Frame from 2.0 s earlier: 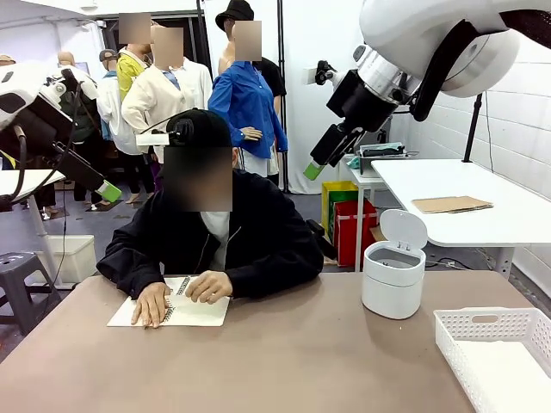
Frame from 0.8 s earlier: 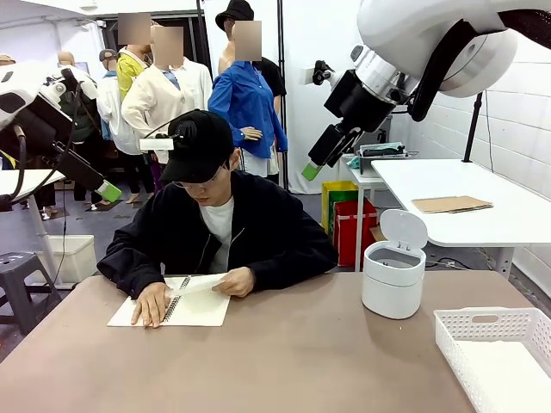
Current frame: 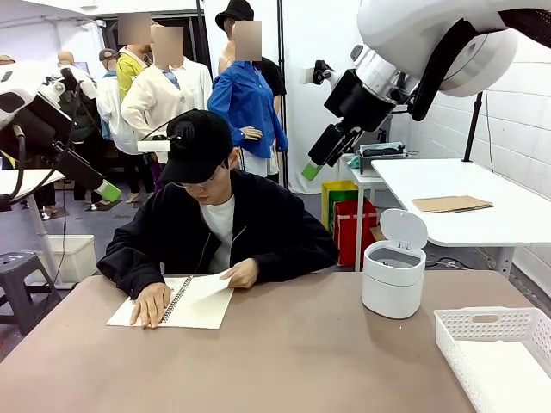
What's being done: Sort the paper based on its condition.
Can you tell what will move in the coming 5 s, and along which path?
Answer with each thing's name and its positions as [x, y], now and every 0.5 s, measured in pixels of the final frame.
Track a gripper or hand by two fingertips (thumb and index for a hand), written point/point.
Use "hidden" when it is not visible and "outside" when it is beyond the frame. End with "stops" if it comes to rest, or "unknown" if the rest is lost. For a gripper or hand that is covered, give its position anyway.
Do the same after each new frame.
white sheet of paper: [209, 286] [231, 274] [231, 274] [190, 256] [233, 258] [276, 259] [278, 259] [280, 259] [281, 258] [285, 261] [289, 264]
hand on the left: [170, 295]/[160, 322] [170, 295]/[160, 322] [164, 283]/[158, 301] [178, 262]/[187, 270] [183, 271]/[187, 281] [188, 281]/[187, 291] [188, 281]/[187, 291] [191, 281]/[187, 293] [195, 281]/[189, 298] [175, 290]/[170, 303] [154, 300]/[150, 311]
hand on the right: [220, 278]/[223, 284] [244, 269]/[236, 283] [244, 269]/[234, 281] [230, 245]/[215, 271] [248, 249]/[238, 271] [266, 252]/[260, 271] [267, 253]/[260, 271] [267, 253]/[260, 271] [268, 253]/[261, 271] [270, 254]/[264, 273] [273, 256]/[269, 276]
robot's right gripper: [328, 166]/[306, 177] [328, 166]/[306, 177] [328, 166]/[306, 177] [328, 166]/[306, 177] [328, 166]/[306, 177] [328, 166]/[306, 177] [328, 166]/[306, 177] [326, 179]/[305, 189] [333, 211]/[308, 212] [338, 237]/[304, 229] [339, 250]/[303, 233]

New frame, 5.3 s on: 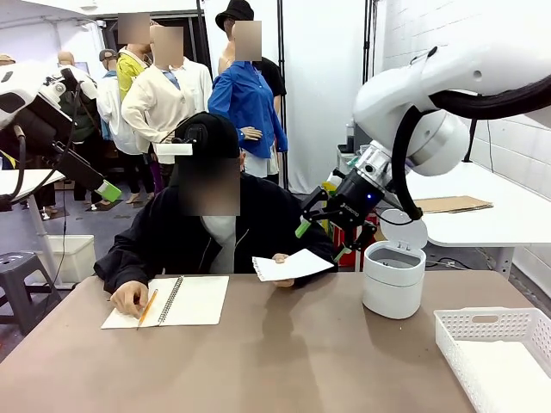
white sheet of paper: [292, 266] [292, 266] [291, 266] [291, 266] [292, 266] [293, 266] [293, 266] [293, 266] [290, 267] [294, 268] [303, 230]
hand on the right: [275, 257]/[271, 277] [275, 257]/[271, 277] [275, 257]/[271, 277] [275, 257]/[271, 277] [275, 256]/[271, 277] [275, 256]/[271, 277] [275, 256]/[271, 277] [275, 256]/[271, 277] [276, 256]/[271, 276] [276, 253]/[272, 269] [276, 254]/[273, 265]
robot's right gripper: [332, 260]/[298, 237] [334, 261]/[300, 239] [334, 269]/[301, 245] [324, 286]/[296, 256] [314, 288]/[291, 254] [312, 281]/[291, 246] [310, 280]/[291, 248] [302, 273]/[294, 259] [298, 267]/[297, 266] [298, 261]/[298, 261] [300, 222]/[300, 222]

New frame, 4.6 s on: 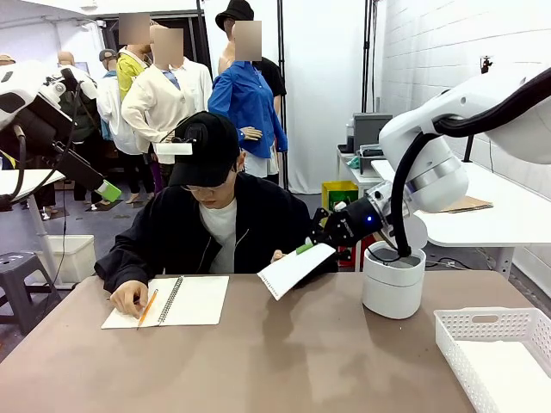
white sheet of paper: [295, 268] [305, 220] [330, 172] [369, 140] [446, 174] [496, 217] [529, 265] [529, 265] [540, 278] [532, 336] [516, 339]
open spiral notebook: [169, 302] [169, 302] [169, 302] [169, 302] [160, 303] [155, 303] stops
orange pencil: [147, 309] [147, 309] [147, 309] [147, 309] [155, 269] [168, 263] [185, 281] stops
hand on the left: [142, 306]/[139, 315] [142, 306]/[139, 315] [142, 306]/[139, 315] [144, 305]/[139, 316] [163, 263]/[159, 272] [180, 262]/[178, 271] [195, 287]/[196, 297] stops
hand on the right: [276, 252]/[272, 267] [276, 255]/[273, 264] [276, 255]/[274, 263] [276, 255]/[274, 263] [230, 269]/[222, 285] [211, 276]/[202, 295] stops
robot's right gripper: [298, 256]/[297, 256] [303, 212]/[303, 211] [331, 159]/[331, 159] [374, 132]/[374, 131] [444, 154]/[444, 154] [504, 211]/[504, 211] [542, 254]/[541, 254] [543, 253]/[543, 253] outside outside [526, 341]/[525, 341]

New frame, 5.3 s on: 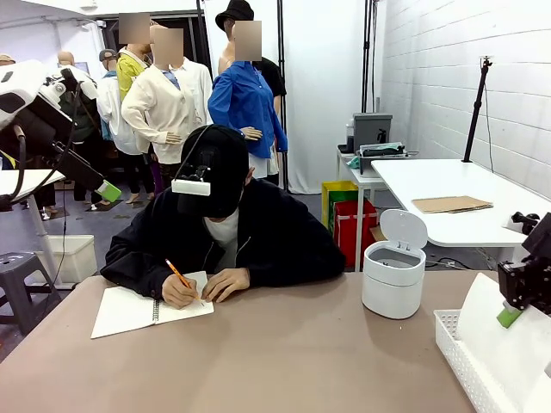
white sheet of paper: [507, 342] [501, 342] [501, 352] [498, 350] [497, 350] [505, 372] [508, 379] stops
orange pencil: [185, 283] [181, 284] [180, 284] [180, 284] [181, 285] [179, 284] [178, 284] [177, 283] stops
hand on the left: [194, 287]/[196, 297] [190, 288]/[192, 297] [189, 288]/[191, 297] [190, 289]/[192, 297] [190, 289]/[192, 298] [190, 288]/[191, 297] [189, 288]/[189, 298] [187, 288]/[188, 298] [186, 288]/[187, 298] stops
robot's right gripper: [508, 328]/[507, 328] [494, 317]/[493, 317] [494, 329]/[494, 329] [496, 330]/[495, 329] [511, 334]/[486, 325] outside/[507, 313] outside/[513, 279] [546, 280]/[505, 273] [549, 281]/[509, 273] [549, 281]/[509, 273] [522, 266]/[491, 260]

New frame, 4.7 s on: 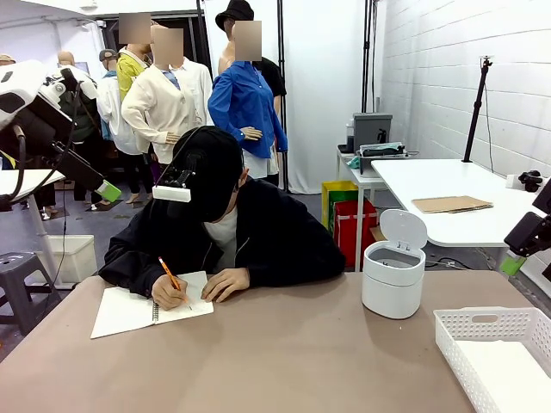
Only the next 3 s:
orange pencil: [175, 283] [172, 284] [171, 284] [170, 284] [169, 284] [159, 282] [166, 286]
hand on the left: [184, 287]/[185, 298] [181, 289]/[181, 298] [180, 289]/[179, 298] [180, 290]/[179, 298] [179, 289]/[178, 299] [168, 288]/[168, 297] [175, 290]/[174, 299]
robot's right gripper: [549, 281]/[509, 273] [484, 238]/[464, 232] [384, 173]/[376, 169] [341, 147]/[328, 156] [350, 165]/[340, 182] [353, 167]/[344, 185] [353, 166]/[344, 185]

